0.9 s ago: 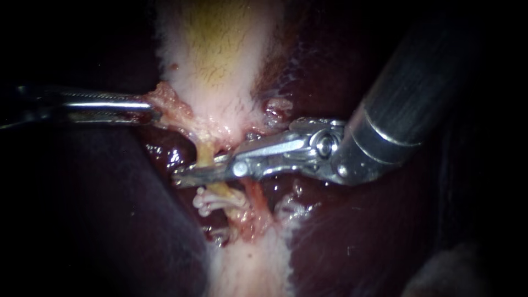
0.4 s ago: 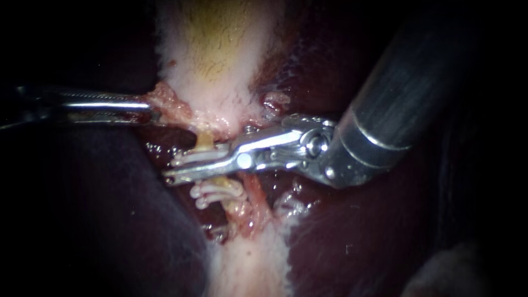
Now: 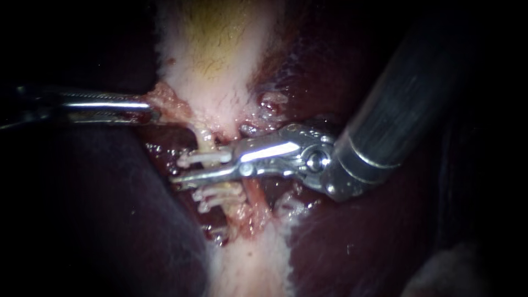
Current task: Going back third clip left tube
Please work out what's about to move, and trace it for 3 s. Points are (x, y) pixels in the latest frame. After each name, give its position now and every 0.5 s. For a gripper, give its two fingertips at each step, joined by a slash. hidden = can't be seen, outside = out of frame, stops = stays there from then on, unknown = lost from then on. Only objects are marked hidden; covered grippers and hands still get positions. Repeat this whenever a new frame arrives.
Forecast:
white surgical clip: (205, 158) (210, 152) (209, 153) (208, 154) (210, 154) (222, 154) (229, 154)
pale pink and yellow gallbladder: (217, 64) (217, 63) (217, 63) (217, 63) (218, 63) (225, 62) (229, 62)
yellowish duct: (215, 172) (221, 170) (220, 170) (219, 170) (220, 170) (230, 170) (235, 171)
left gripper: (160, 108)/(158, 119) (160, 108)/(158, 119) (160, 108)/(158, 119) (160, 109)/(158, 119) (164, 109)/(163, 120) (185, 111)/(184, 121) (198, 112)/(196, 122)
right gripper: (180, 151)/(171, 181) (199, 139)/(192, 170) (240, 140)/(236, 178) (280, 141)/(279, 185) (314, 141)/(315, 191) (318, 139)/(320, 190) (320, 139)/(323, 190)

